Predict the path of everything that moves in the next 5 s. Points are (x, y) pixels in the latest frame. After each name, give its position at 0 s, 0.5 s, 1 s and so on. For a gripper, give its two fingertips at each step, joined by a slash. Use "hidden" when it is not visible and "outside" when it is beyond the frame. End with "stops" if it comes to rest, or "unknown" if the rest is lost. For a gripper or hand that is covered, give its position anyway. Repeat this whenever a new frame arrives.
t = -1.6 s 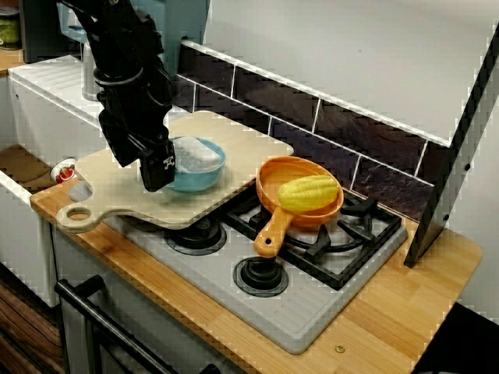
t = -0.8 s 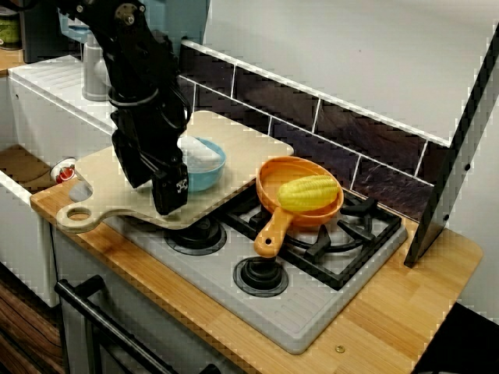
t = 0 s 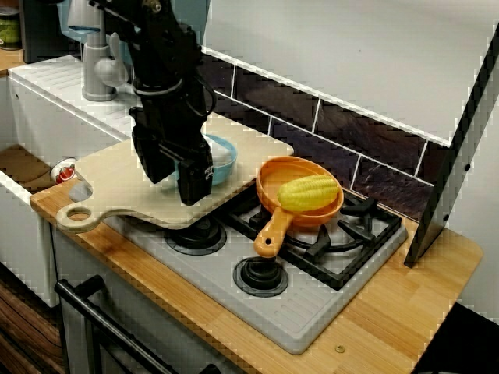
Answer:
light blue bowl: (203, 160) (211, 155) (219, 149) (227, 144) (230, 141) (233, 138) stops
white and orange toy sushi: (204, 154) (214, 149) (223, 144) (232, 139) (236, 136) (239, 133) stops
black robot gripper: (158, 181)/(193, 203) (164, 173)/(199, 192) (170, 165)/(205, 182) (176, 157)/(212, 172) (175, 150)/(210, 164) (172, 145)/(206, 156) (164, 132)/(198, 141) (152, 114)/(188, 119) (162, 113)/(198, 116) (168, 112)/(205, 113) (172, 118)/(209, 120)

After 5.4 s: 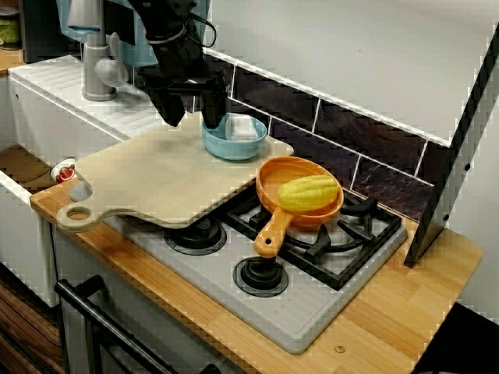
light blue bowl: (234, 136) (233, 136) (227, 136) (220, 132) (217, 117) (218, 98) (219, 75) (221, 47) (221, 44) (219, 51) (212, 78)
white and orange toy sushi: (241, 132) (239, 131) (229, 130) (219, 127) (216, 111) (216, 92) (216, 68) (217, 39) (217, 36) (215, 43) (209, 71)
black robot gripper: (174, 126)/(212, 129) (177, 140)/(213, 139) (188, 142)/(206, 140) (188, 140)/(196, 136) (185, 125)/(193, 120) (185, 107)/(194, 102) (185, 84)/(194, 79) (186, 59)/(196, 54) (186, 56)/(195, 51) (184, 61)/(193, 57) (178, 84)/(187, 81)

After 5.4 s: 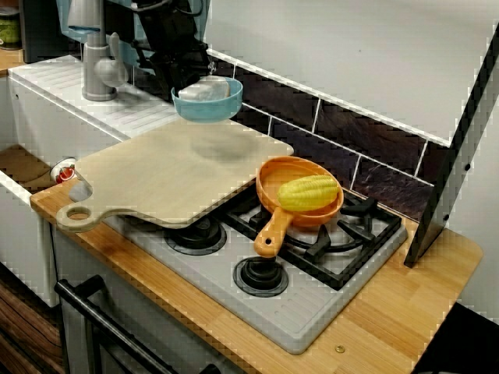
light blue bowl: (207, 100) (188, 109) (170, 121) (163, 118) (155, 126) (151, 143) (149, 154) stops
white and orange toy sushi: (205, 93) (185, 101) (168, 113) (164, 110) (159, 119) (156, 139) (154, 151) stops
black robot gripper: (174, 101)/(182, 100) (156, 107)/(165, 107) (142, 116)/(150, 118) (136, 112)/(144, 113) (130, 119)/(138, 122) (128, 132)/(137, 135) (125, 137)/(138, 144) (118, 130)/(145, 145) (117, 122)/(146, 137) (118, 113)/(146, 126) (119, 114)/(147, 125)

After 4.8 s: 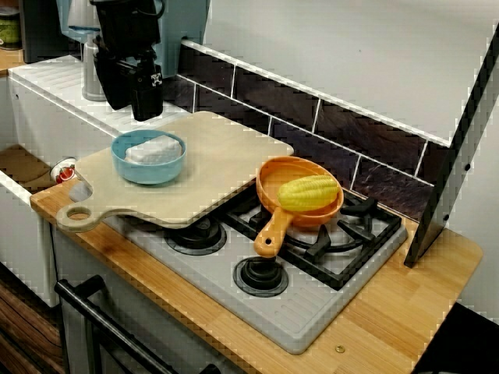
black robot gripper: (118, 108)/(146, 119) (120, 114)/(148, 126) (122, 119)/(150, 131) (126, 121)/(154, 132) (129, 123)/(157, 133) (131, 129)/(159, 139) (133, 134)/(161, 144) (132, 137)/(161, 147) (131, 139)/(159, 149) stops

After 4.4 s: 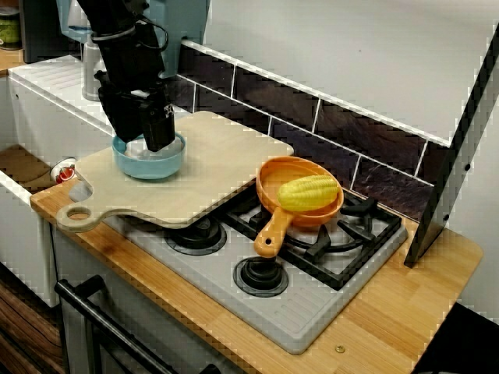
white and orange toy sushi: (153, 150) (152, 149) (152, 149) (152, 150) (151, 148) (150, 142) (156, 124) (168, 106) (184, 88) (189, 103) (194, 118)
black robot gripper: (129, 140)/(158, 150) (129, 142)/(158, 151) (132, 144)/(159, 154) (136, 146)/(161, 157) (135, 144)/(160, 155) (134, 136)/(158, 146) (140, 116)/(164, 126) (153, 99)/(177, 107) (169, 81)/(193, 89) (174, 96)/(198, 105) (179, 111)/(203, 122)

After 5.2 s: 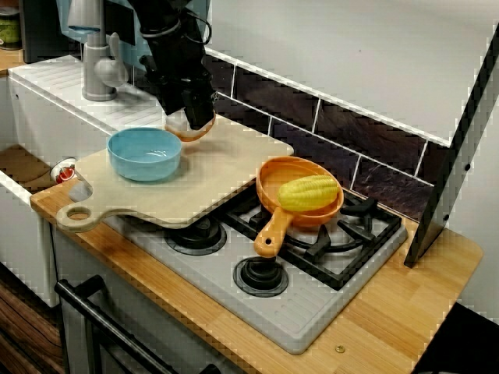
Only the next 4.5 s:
black robot gripper: (175, 118)/(199, 129) (172, 120)/(196, 131) (168, 120)/(199, 132) (162, 126)/(192, 137) (157, 122)/(189, 132) (153, 116)/(183, 124) (143, 109)/(171, 117) (129, 104)/(155, 113) (124, 116)/(148, 127) (120, 124)/(143, 137)

